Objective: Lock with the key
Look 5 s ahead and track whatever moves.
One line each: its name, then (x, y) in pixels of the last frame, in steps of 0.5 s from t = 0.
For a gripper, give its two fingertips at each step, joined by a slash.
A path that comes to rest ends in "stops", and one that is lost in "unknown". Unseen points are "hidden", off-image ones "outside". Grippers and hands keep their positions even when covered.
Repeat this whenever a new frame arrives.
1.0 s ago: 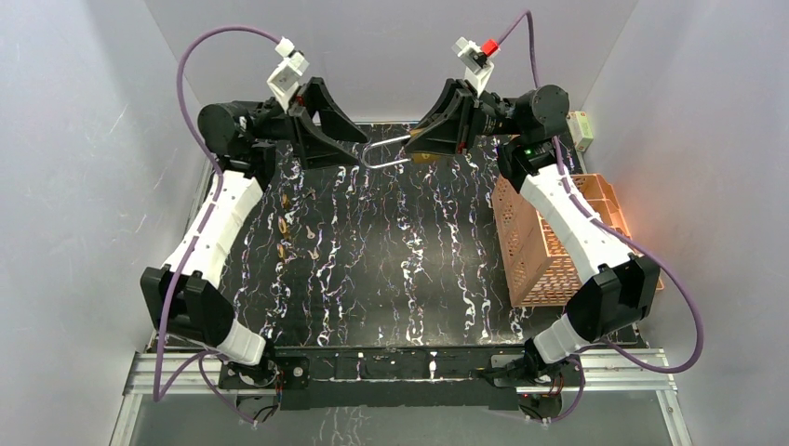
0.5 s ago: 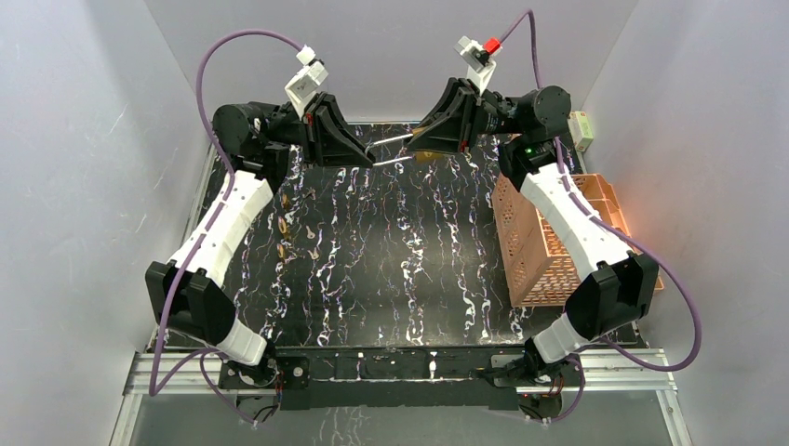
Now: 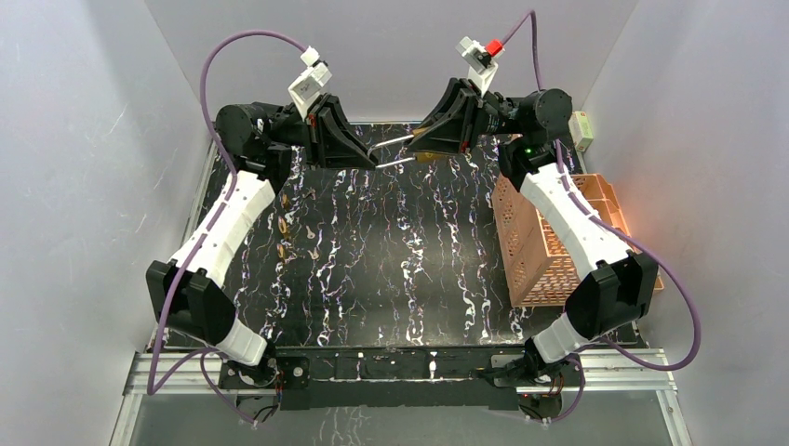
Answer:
large brass padlock: (412, 148) (407, 146) (402, 130) (406, 128) (417, 146) (415, 145) (402, 139) (389, 133) (390, 132) (389, 131) (383, 122)
small silver keys: hidden hidden hidden hidden (439, 174) (434, 172) (416, 165) (400, 157) stops
robot's left gripper: (380, 163)/(379, 165) (380, 163)/(379, 165) (377, 158)/(376, 160) (378, 119)/(378, 121) (390, 109)/(392, 110) (400, 120)/(402, 121) (393, 111)/(395, 113) (383, 101)/(385, 102) (385, 99)/(387, 101) stops
robot's right gripper: (406, 146)/(404, 142) (398, 149)/(396, 144) (389, 148)/(387, 143) (385, 124)/(386, 119) (381, 147)/(397, 127) (394, 182)/(412, 158) (405, 195)/(421, 172) (409, 201)/(421, 179) (399, 183)/(411, 160) (391, 168)/(402, 147) (390, 156)/(392, 152)

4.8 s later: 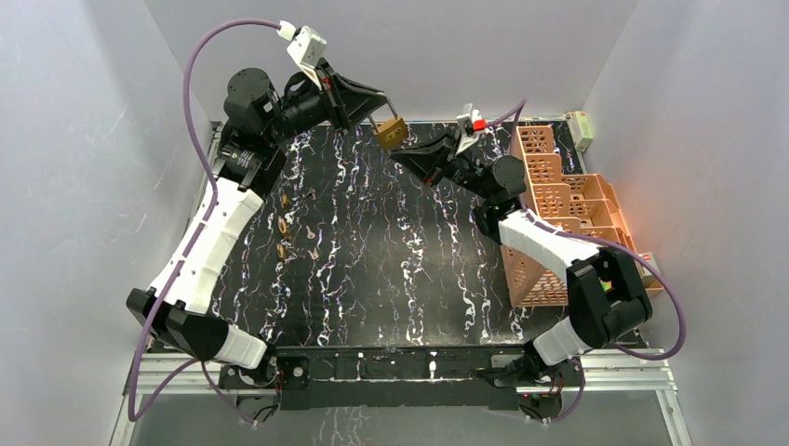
large brass padlock: (388, 127) (374, 112) (337, 104) (303, 119) (278, 140) (269, 152) (280, 162) (292, 173) stops
small silver keys: (397, 153) hidden hidden hidden hidden hidden hidden hidden (317, 170) stops
robot's left gripper: (385, 93)/(387, 95) (374, 81)/(376, 83) (329, 64)/(332, 65) (294, 90)/(297, 90) (254, 120)/(257, 119) (267, 139)/(269, 139) (273, 144)/(276, 143) (284, 151)/(286, 151) (280, 151)/(283, 151) (276, 148)/(285, 148) (254, 121)/(288, 120)
robot's right gripper: (392, 153)/(392, 152) (401, 163)/(401, 163) (392, 187)/(392, 187) (350, 178)/(350, 178) (326, 161)/(326, 161) (317, 167)/(317, 167) (317, 163)/(317, 163) (311, 166)/(321, 163) (312, 177)/(330, 171) (326, 153)/(351, 138) (361, 226)/(398, 210)

